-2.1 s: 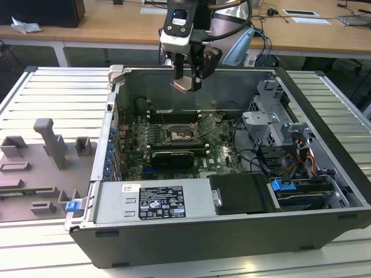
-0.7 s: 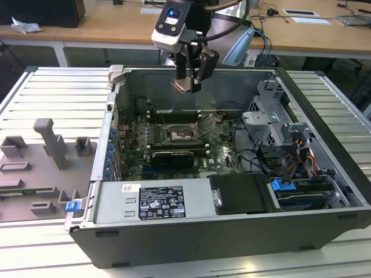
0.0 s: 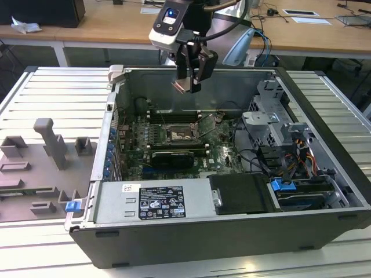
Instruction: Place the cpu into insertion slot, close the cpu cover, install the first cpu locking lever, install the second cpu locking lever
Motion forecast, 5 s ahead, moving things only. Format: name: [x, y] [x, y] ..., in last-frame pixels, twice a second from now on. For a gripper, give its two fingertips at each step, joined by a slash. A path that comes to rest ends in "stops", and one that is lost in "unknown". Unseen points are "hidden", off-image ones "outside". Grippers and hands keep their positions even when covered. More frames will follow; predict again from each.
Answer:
silver CPU chip: [184, 85] [184, 85] [184, 86] [185, 86] [185, 87] [185, 88] [185, 90] [185, 92] [184, 94] stops
gripper: [194, 93]/[183, 82] [194, 94]/[183, 83] [194, 94]/[184, 83] [194, 94]/[184, 83] [193, 95]/[185, 83] [193, 96]/[186, 84] [192, 99]/[187, 87] [191, 102]/[186, 89] [191, 103]/[186, 91] stops

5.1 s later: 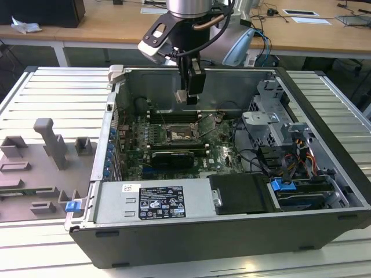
silver CPU chip: [184, 96] [184, 97] [184, 98] [184, 100] [184, 102] [184, 103] [184, 105] [184, 106] [184, 108] [183, 110] [183, 111]
gripper: [191, 106]/[186, 93] [191, 106]/[186, 94] [191, 107]/[186, 95] [191, 108]/[186, 95] [189, 111]/[187, 99] [189, 113]/[187, 100] [189, 114]/[187, 102] [188, 116]/[187, 104] [188, 117]/[187, 104] stops

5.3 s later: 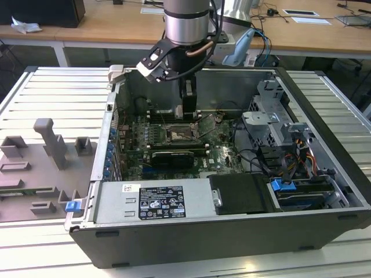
silver CPU chip: [183, 112] [183, 114] [183, 115] [183, 117] [183, 118] [183, 119] [183, 120] [182, 121] [182, 123] [182, 124] [181, 126]
gripper: [188, 121]/[186, 109] [188, 124]/[185, 111] [188, 125]/[185, 113] [188, 126]/[185, 113] [188, 127]/[185, 114] [188, 127]/[185, 115] [188, 129]/[185, 116] [187, 129]/[184, 117] [186, 131]/[184, 119] [185, 134]/[183, 122] [184, 136]/[182, 124]

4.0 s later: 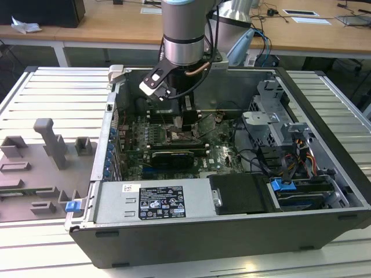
silver CPU chip: [182, 123] [182, 124] [181, 126] [181, 128] [180, 129] stops
gripper: [186, 131]/[184, 119] [185, 134]/[183, 122] [184, 136]/[182, 124] [184, 137]/[182, 125] [183, 138]/[181, 126] [182, 138]/[181, 126] [182, 139]/[181, 127] stops

